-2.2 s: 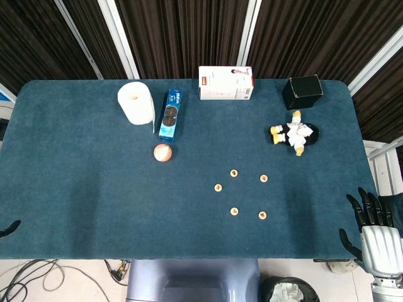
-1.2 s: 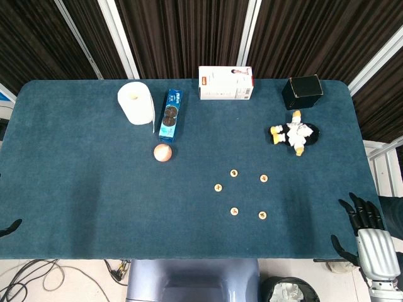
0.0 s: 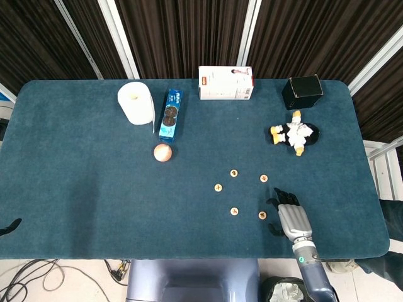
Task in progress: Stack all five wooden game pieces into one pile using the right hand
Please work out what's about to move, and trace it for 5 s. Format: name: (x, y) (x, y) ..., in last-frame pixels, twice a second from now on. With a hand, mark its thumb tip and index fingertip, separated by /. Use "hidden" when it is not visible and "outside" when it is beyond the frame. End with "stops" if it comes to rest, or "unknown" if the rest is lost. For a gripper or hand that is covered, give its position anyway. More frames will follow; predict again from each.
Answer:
round wooden game piece: (263, 215) (263, 215) (263, 215) (262, 216) (261, 216) (256, 210) (244, 192) (237, 174) stops
right robot hand: (270, 225)/(267, 202) (264, 223)/(263, 207) (263, 223)/(263, 208) (264, 221)/(264, 211) (263, 220)/(263, 211) (258, 215)/(257, 205) (246, 197)/(245, 186) (238, 179)/(238, 169) (234, 176)/(235, 166) stops

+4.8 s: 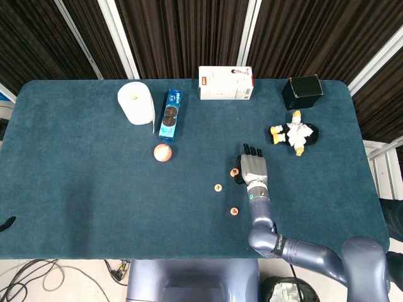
right robot hand: (236, 177)/(237, 167) (235, 177)/(236, 167) (236, 177)/(237, 167) (236, 177)/(237, 167) (236, 177)/(237, 167) (236, 177)/(237, 167) (234, 178)/(235, 165) (228, 180)/(227, 167) (216, 194)/(214, 179) (217, 193)/(215, 179) (219, 194)/(217, 182)

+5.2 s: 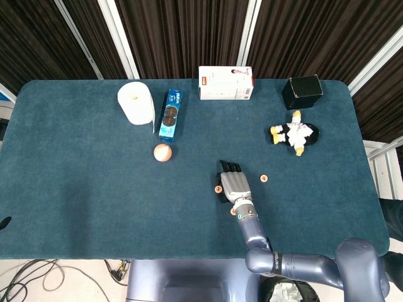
round wooden game piece: (219, 189) (219, 189) (221, 181) (228, 172) (232, 171) stops
right robot hand: (219, 194)/(218, 184) (220, 194)/(219, 184) (222, 186)/(221, 176) (229, 177)/(229, 167) (233, 176)/(233, 166) (234, 176)/(235, 166) (235, 177)/(236, 166) (234, 177)/(234, 165) (229, 181)/(228, 167) (236, 197)/(233, 182) (246, 211)/(243, 195)

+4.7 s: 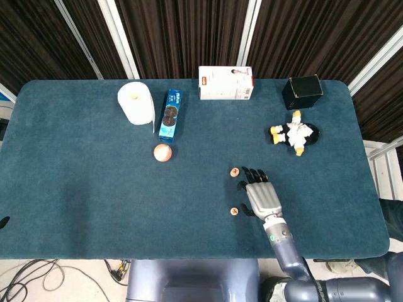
round wooden game piece: (234, 211) (234, 211) (234, 211) (234, 211) (234, 211) (234, 212) (234, 213) (234, 213) (233, 213) (233, 201) (234, 181)
right robot hand: (242, 205)/(239, 189) (248, 215)/(246, 199) (245, 219)/(243, 203) (241, 219)/(239, 204) (237, 219)/(237, 206) (236, 218)/(236, 207) (235, 218)/(235, 208) (234, 218)/(234, 208) (233, 218)/(233, 208) (233, 206)/(233, 196) (234, 186)/(233, 175)

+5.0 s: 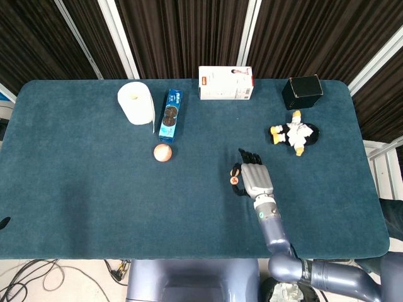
round wooden game piece: (234, 181) (243, 165) (242, 167) (239, 170) (236, 170) stops
right robot hand: (234, 186)/(233, 175) (243, 171)/(244, 160) (241, 173)/(243, 162) (239, 175)/(240, 164) (236, 175)/(238, 165) (236, 175)/(237, 165) (235, 175)/(237, 165) (235, 176)/(236, 165) (235, 176)/(236, 165) (234, 176)/(236, 165) (236, 169)/(237, 156)

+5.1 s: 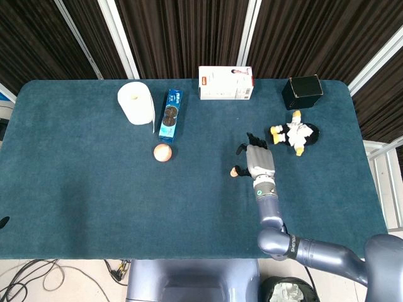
round wooden game piece: hidden (264, 178) (264, 178) (264, 178) (264, 179) (264, 179) (263, 179) (255, 172) (241, 171) (238, 171) (236, 171)
right robot hand: (237, 167)/(237, 154) (256, 179)/(257, 165) (265, 184)/(266, 171) (265, 184)/(267, 172) (264, 184)/(266, 174) (264, 184)/(265, 174) (263, 184)/(264, 174) (255, 177)/(257, 167) (241, 176)/(243, 166) (239, 177)/(240, 166) (236, 176)/(237, 165)

